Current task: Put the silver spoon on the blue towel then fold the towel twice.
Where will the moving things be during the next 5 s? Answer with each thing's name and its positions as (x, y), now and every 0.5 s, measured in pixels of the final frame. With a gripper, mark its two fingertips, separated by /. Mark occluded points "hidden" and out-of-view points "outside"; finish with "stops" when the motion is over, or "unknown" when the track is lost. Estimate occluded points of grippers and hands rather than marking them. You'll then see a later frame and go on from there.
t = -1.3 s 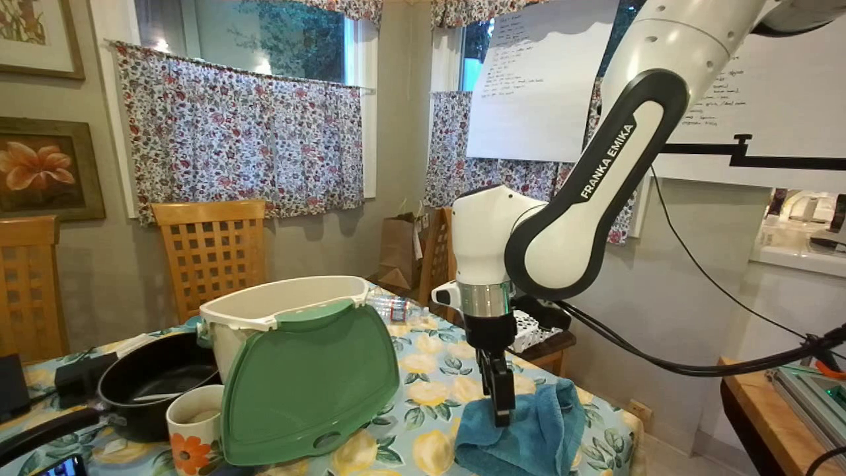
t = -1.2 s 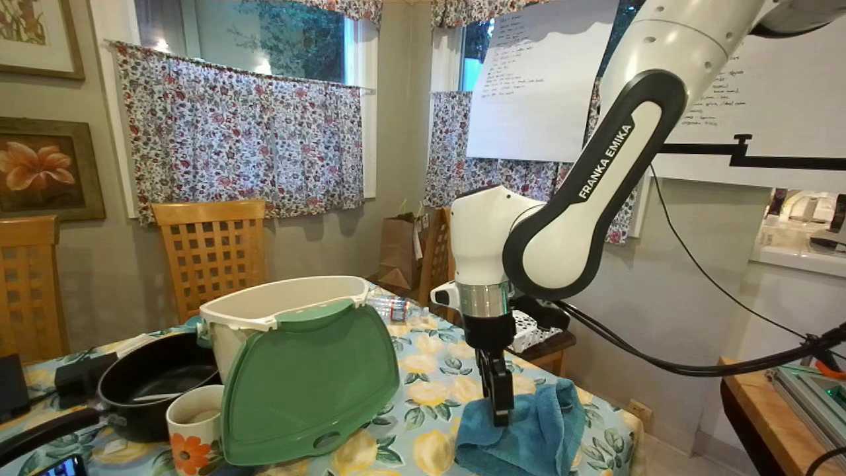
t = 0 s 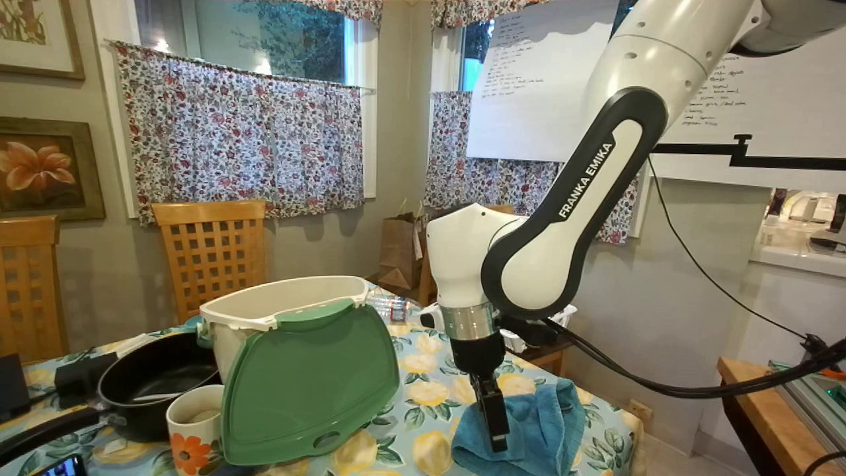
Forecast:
blue towel: (520, 431) (520, 431) (520, 432) (520, 432) (516, 431) (501, 429) (478, 423) (476, 422) (484, 428) (501, 426) (509, 426)
gripper: (486, 410)/(499, 447) (494, 410)/(501, 456) (497, 421)/(502, 456) (496, 431)/(497, 441) (486, 427)/(486, 429) (456, 394)/(456, 397) (436, 372)/(435, 374) (441, 378)/(440, 380) (472, 398)/(472, 400) (499, 389)/(499, 391) (510, 397)/(511, 399)

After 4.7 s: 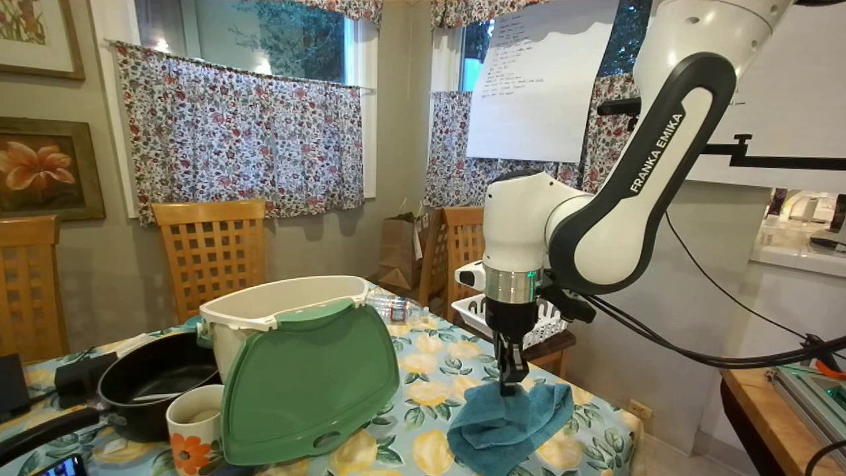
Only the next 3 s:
gripper: (505, 391)/(506, 393) (509, 401)/(510, 404) (507, 418)/(508, 420) (510, 424)/(513, 430) (502, 414)/(514, 441) (491, 406)/(504, 443) (477, 372)/(479, 408)

